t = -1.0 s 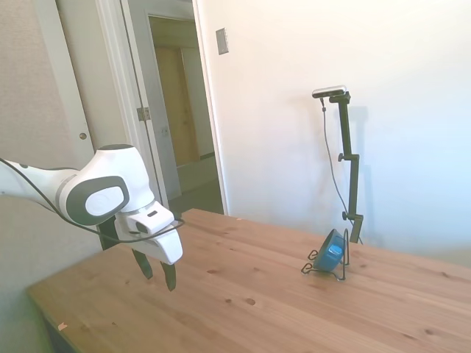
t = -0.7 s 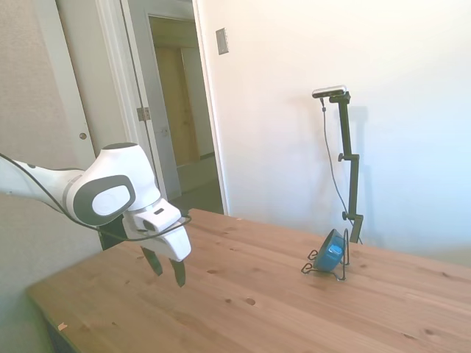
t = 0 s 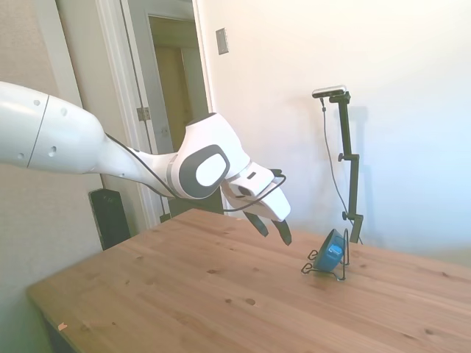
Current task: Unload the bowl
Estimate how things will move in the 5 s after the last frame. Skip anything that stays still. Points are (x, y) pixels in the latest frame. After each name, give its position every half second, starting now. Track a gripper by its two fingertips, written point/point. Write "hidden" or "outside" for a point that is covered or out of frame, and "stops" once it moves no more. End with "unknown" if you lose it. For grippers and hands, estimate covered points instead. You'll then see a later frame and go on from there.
blue bowl: (329, 251) (329, 251) (329, 251) (329, 251) (329, 251) (329, 251) (328, 249) (324, 238) (284, 225) (248, 247) (241, 258)
gripper: (289, 242)/(268, 234) (316, 246)/(295, 239) (334, 242)/(315, 236) (338, 246)/(319, 240) (340, 249)/(322, 243) (339, 246)/(328, 243) (337, 244)/(334, 243) (332, 234)/(332, 234) (288, 220)/(288, 220) (259, 248)/(259, 248) (256, 256)/(256, 256)

